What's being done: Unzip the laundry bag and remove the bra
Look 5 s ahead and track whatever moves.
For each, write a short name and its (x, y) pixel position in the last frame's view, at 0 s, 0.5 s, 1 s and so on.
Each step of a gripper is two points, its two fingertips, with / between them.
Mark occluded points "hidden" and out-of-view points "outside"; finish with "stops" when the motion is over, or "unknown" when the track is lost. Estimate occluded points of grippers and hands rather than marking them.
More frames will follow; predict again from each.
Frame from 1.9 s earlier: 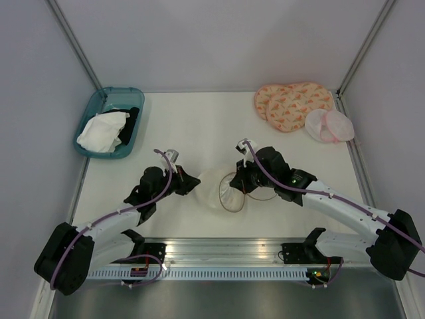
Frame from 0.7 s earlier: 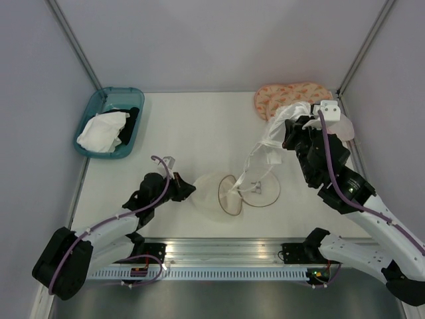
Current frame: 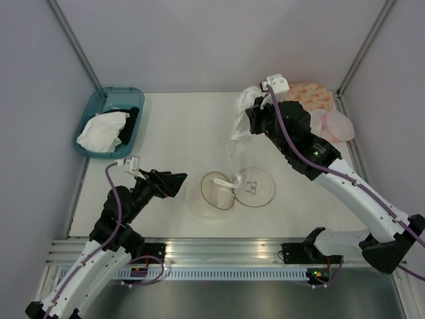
white bra: (242, 125) (213, 147) (199, 156) (192, 153) (182, 151) (142, 110) (93, 77) (77, 70) (83, 74) (107, 85) (103, 100)
robot's left gripper: (171, 172)/(186, 173) (189, 162)/(202, 170) (199, 159)/(211, 167) (203, 158)/(203, 158) (194, 152)/(194, 152) (148, 87)/(148, 87) (88, 46)/(88, 46) (77, 39)/(77, 39) (90, 52)/(90, 52) (125, 68)/(125, 68) (102, 96)/(102, 96)
robot's right gripper: (247, 109)/(247, 109) (215, 134)/(215, 134) (195, 146)/(195, 146) (186, 146)/(186, 146) (209, 127)/(231, 117) (236, 146)/(259, 137) (228, 162)/(249, 152) (226, 166)/(245, 157) (224, 167)/(243, 158) (226, 166)/(245, 158) (231, 165)/(250, 157)

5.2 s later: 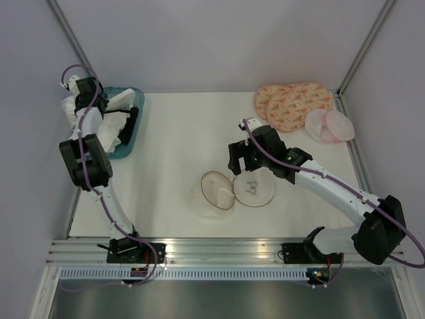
white bra: (96, 105) (106, 106) (107, 111) stops
round mesh laundry bag with brown trim: (230, 191) (230, 191) (230, 191) (230, 191) (231, 192) (234, 191) (251, 184) (246, 188) (243, 195) (241, 196) (240, 197)
robot's left gripper: (101, 106)/(101, 106) (124, 120)/(138, 107) (146, 113)/(162, 104) (165, 149)/(180, 147) (166, 162)/(180, 160) (166, 167)/(180, 166) (165, 168)/(179, 168) (160, 169)/(174, 169) (156, 171)/(171, 171) (156, 174)/(171, 173) (157, 176)/(172, 175)
robot's right gripper: (229, 166)/(249, 158) (228, 165)/(247, 157) (258, 162)/(281, 165) (272, 195)/(289, 202) (265, 193)/(277, 198) (276, 193)/(276, 193) (287, 151)/(287, 151) (243, 174)/(243, 174) (224, 195)/(245, 183) (226, 196)/(247, 186) (221, 189)/(243, 179)

